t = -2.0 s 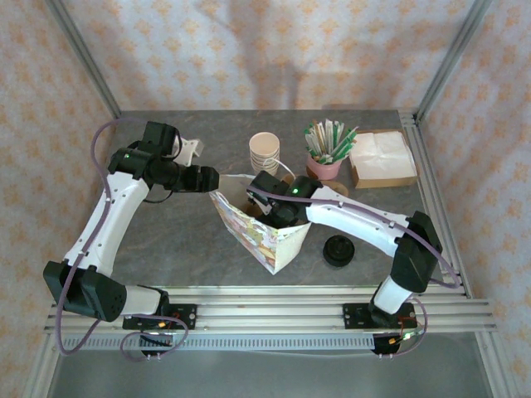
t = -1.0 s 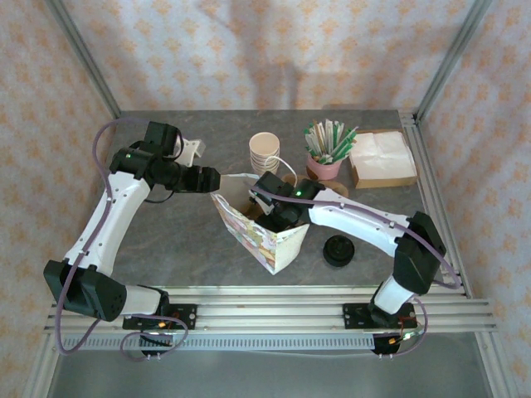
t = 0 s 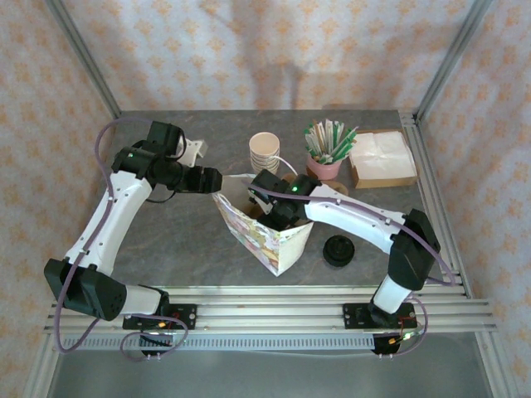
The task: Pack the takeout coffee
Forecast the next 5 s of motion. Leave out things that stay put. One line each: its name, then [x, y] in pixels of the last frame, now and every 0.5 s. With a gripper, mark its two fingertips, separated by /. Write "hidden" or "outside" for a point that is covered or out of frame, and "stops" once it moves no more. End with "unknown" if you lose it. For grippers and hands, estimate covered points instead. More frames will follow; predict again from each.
black lidded coffee cup: hidden hidden [272, 229] [272, 228] [272, 224] [271, 223] [271, 223] [271, 221] [271, 224] [276, 222] [278, 219]
robot's right gripper: [266, 232]/[280, 222] [268, 234]/[284, 221] [267, 236]/[288, 220] [266, 231]/[290, 216] [265, 222]/[290, 209] [265, 217]/[288, 206] [261, 214]/[284, 203] [263, 211]/[283, 202] [263, 221]/[287, 210] [264, 231]/[288, 218] [266, 227]/[284, 218]

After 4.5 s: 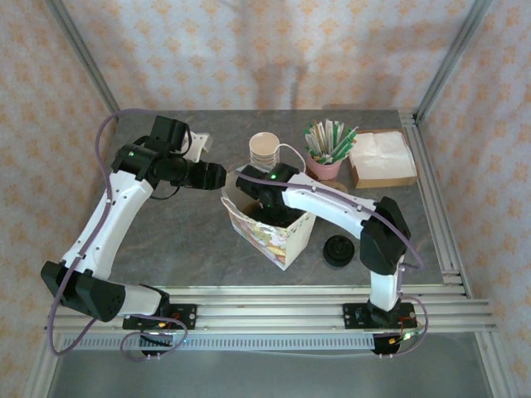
black lidded coffee cup: [276, 222] [278, 219] [279, 216] [279, 203] [278, 184] [278, 164] [269, 154] [258, 150] [256, 147] [252, 151] [244, 159]
robot's left gripper: [205, 178]/[223, 180] [204, 178]/[222, 179] [204, 178]/[222, 179] [203, 177]/[221, 179] [193, 161]/[218, 164] [205, 154]/[226, 165] [232, 157]/[251, 190] [243, 148]/[262, 179] [245, 150]/[258, 171] [238, 151]/[250, 173] [230, 151]/[240, 176]
robot's right gripper: [264, 231]/[288, 219] [266, 226]/[283, 217] [264, 207]/[282, 200] [268, 187]/[286, 181] [267, 179]/[285, 174] [276, 161]/[293, 160] [272, 151]/[287, 151] [263, 149]/[275, 150] [262, 146]/[273, 147] [266, 158]/[293, 155] [274, 171]/[293, 164]

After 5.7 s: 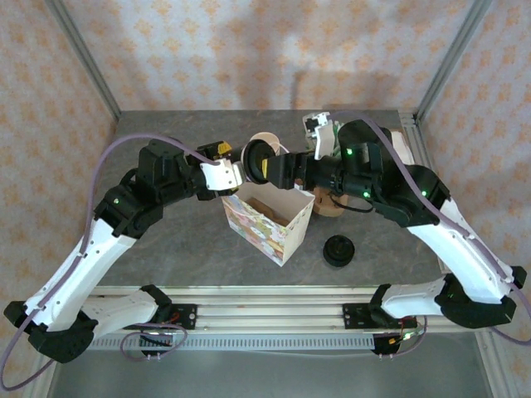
black lidded coffee cup: [247, 162] [246, 163] [244, 164] [244, 165] [252, 169] [261, 183] [269, 197] [275, 208] [277, 213] [279, 216] [281, 220]
robot's left gripper: [232, 151]/[239, 175] [232, 151]/[239, 176] [231, 152]/[238, 176] [228, 155]/[235, 179] [222, 147]/[236, 188] [207, 149]/[232, 187] [199, 136]/[228, 156] [204, 142]/[230, 152] [210, 147]/[235, 156] [209, 151]/[234, 159] [209, 154]/[234, 160]
robot's right gripper: [265, 164]/[287, 159] [253, 161]/[276, 160] [249, 162]/[271, 162] [251, 164]/[268, 164] [263, 163]/[281, 163] [268, 173]/[289, 168] [265, 190]/[284, 180] [267, 205]/[282, 191] [266, 210]/[279, 194] [270, 214]/[282, 199] [274, 220]/[285, 204]

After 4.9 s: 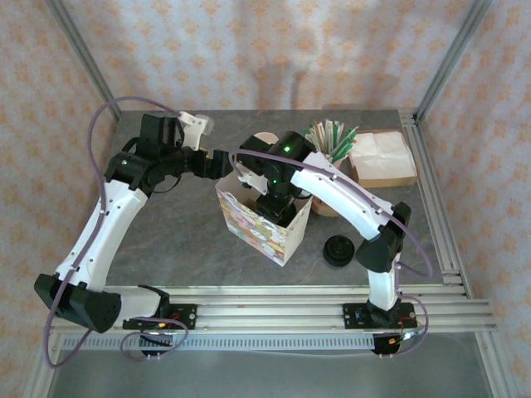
black lidded coffee cup: [281, 219] [281, 223] [281, 226] [282, 227] [282, 228] [282, 228] [280, 227] [279, 227] [276, 226] [271, 222] [262, 219]
robot's left gripper: [209, 153]/[233, 160] [210, 156]/[234, 163] [213, 162]/[235, 168] [213, 167]/[235, 173] [213, 167]/[235, 173] [214, 169]/[236, 175] [217, 172]/[239, 179] [217, 172]/[239, 179] [217, 172]/[238, 179] [209, 153]/[232, 157] [194, 155]/[216, 150]
robot's right gripper: [272, 218]/[284, 202] [275, 224]/[286, 209] [275, 227]/[286, 212] [276, 229]/[287, 213] [276, 233]/[287, 218] [274, 233]/[285, 218] [272, 232]/[284, 218] [272, 233]/[283, 219] [269, 228]/[281, 214] [262, 218]/[274, 205] [252, 215]/[264, 202]

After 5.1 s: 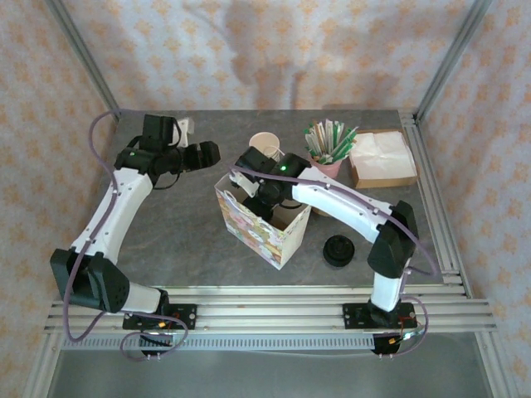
black lidded coffee cup: [261, 218] [254, 216] stops
robot's left gripper: [196, 159]/[217, 154] [202, 172]/[223, 166] [206, 174]/[227, 169] [208, 175]/[229, 170] [207, 174]/[228, 170] [205, 176]/[226, 171] [206, 176]/[227, 172] [203, 169]/[225, 165] [203, 161]/[226, 158] [208, 165]/[231, 167] [208, 165]/[231, 168]
robot's right gripper: [251, 215]/[263, 202] [244, 213]/[256, 201] [242, 213]/[254, 200] stops

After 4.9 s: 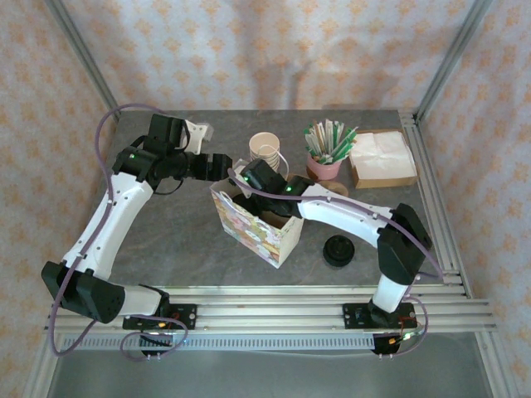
patterned paper bag: [259, 213] [268, 217] [273, 219] [276, 220] [280, 221] [280, 219] [286, 219] [303, 221] [299, 223] stops
black lidded coffee cup: [250, 216] [257, 218] [262, 219] [265, 218] [269, 218] [270, 216] [273, 213] [285, 212] stops
brown cardboard cup carrier: [263, 224] [270, 228] [275, 230] [277, 231] [280, 232] [280, 232] [287, 230] [306, 224] [304, 230] [302, 228] hidden
robot's left gripper: [208, 166]/[231, 168] [204, 165]/[228, 166] [201, 164]/[226, 165] [205, 165]/[228, 165] [205, 165]/[228, 165] [205, 165]/[228, 165] [205, 165]/[228, 165] [205, 164]/[228, 164] [240, 177]/[258, 182] [252, 190]/[264, 195] [259, 186]/[265, 188]
robot's right gripper: [239, 212]/[251, 201] [240, 211]/[253, 199] [246, 215]/[265, 200] [251, 212]/[273, 198] [250, 202]/[277, 188] [258, 185]/[281, 176] [262, 171]/[284, 164] [269, 165]/[290, 159] [265, 169]/[285, 164] [265, 169]/[285, 165] [270, 175]/[288, 176]

